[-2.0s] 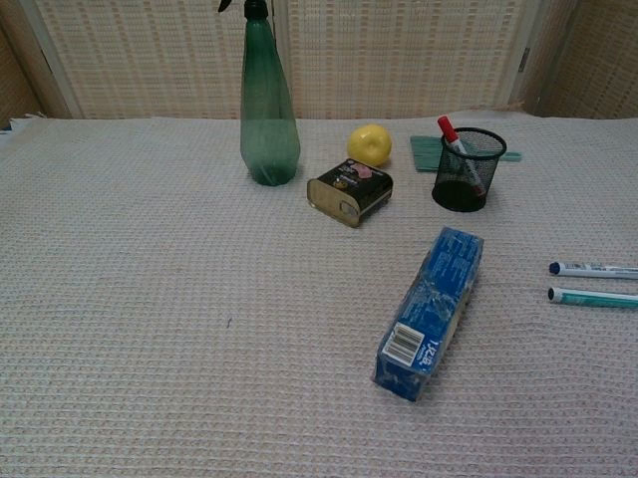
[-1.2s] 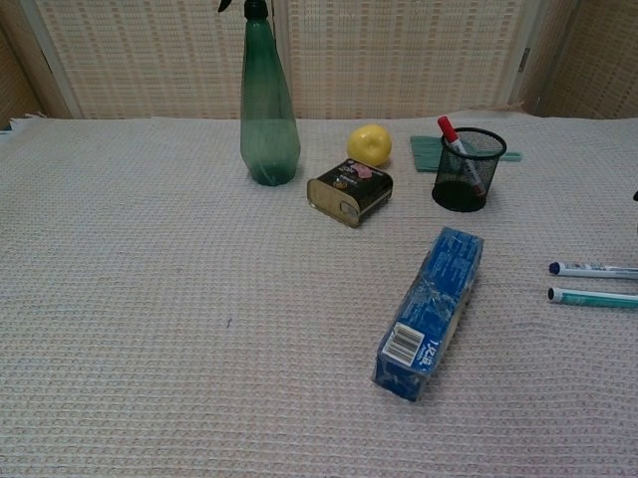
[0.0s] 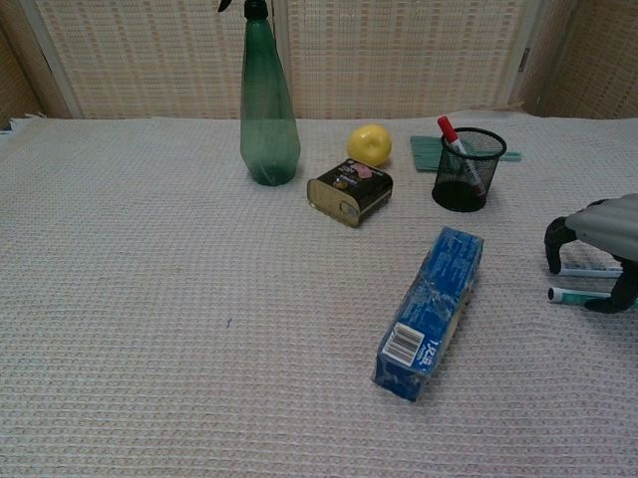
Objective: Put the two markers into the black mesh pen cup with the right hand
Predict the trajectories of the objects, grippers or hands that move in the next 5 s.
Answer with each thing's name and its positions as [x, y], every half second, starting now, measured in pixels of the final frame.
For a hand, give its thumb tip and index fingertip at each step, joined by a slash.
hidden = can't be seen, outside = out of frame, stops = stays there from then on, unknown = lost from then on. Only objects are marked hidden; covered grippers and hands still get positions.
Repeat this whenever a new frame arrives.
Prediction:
teal marker with black cap: [609, 299] [609, 299] [608, 299] [596, 291] [558, 237] [515, 126] [505, 67] [492, 97] [486, 130] [487, 149] [487, 149]
right robot hand: [585, 305]/[555, 272] [572, 309]/[555, 284] [569, 305]/[560, 286] [556, 296]/[553, 274] [525, 229]/[523, 206] [500, 97]/[489, 75] [500, 29]/[488, 25] [483, 70]/[477, 60] [479, 102]/[473, 89] [481, 105]/[466, 77] [536, 114]/[509, 70]

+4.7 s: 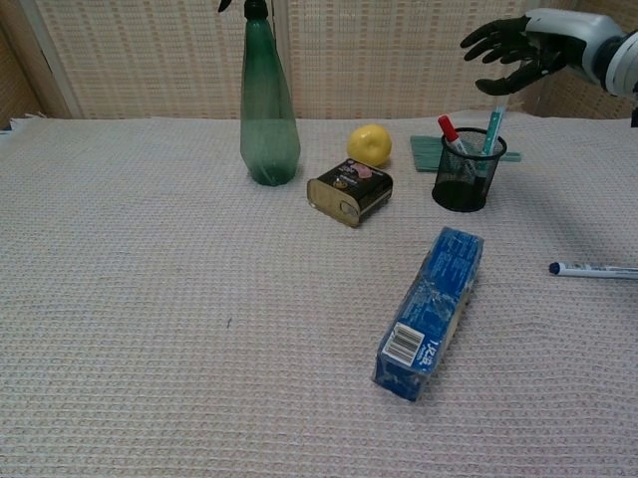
white marker with blue cap: [609, 272] [609, 272] [609, 272] [609, 272] [609, 272] [609, 272] [609, 272] [600, 253] [564, 186] [512, 95] [487, 75]
right robot hand: [477, 84]/[462, 45] [575, 133]/[540, 87] [629, 224]/[614, 177] [620, 259]/[596, 227] [595, 265]/[571, 240] [580, 272]/[563, 251] [567, 280]/[557, 263] [562, 255]/[556, 239] [534, 174]/[528, 155] [498, 63]/[487, 50] [481, 34]/[468, 33]

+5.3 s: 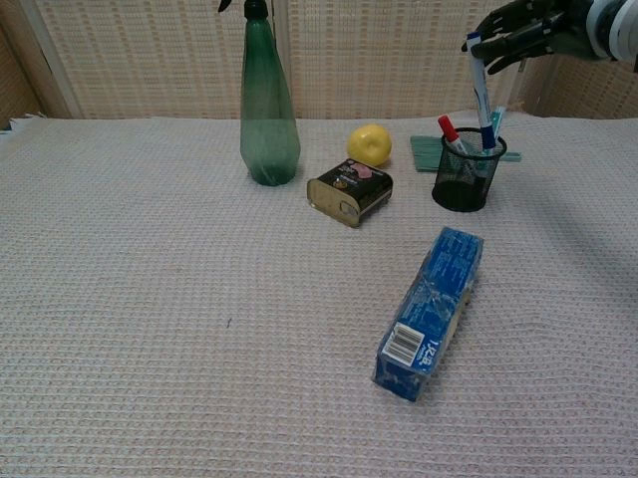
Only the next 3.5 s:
teal marker with black cap: [487, 149] [487, 149] [479, 151] [473, 150] stops
white marker with blue cap: [480, 91] [480, 97] [478, 126] [466, 139] stops
right robot hand: [473, 51]/[463, 49] [471, 58]/[463, 56] [469, 91]/[463, 83] [462, 110]/[449, 92] [462, 82]/[449, 57] [513, 40]/[495, 0] outside outside

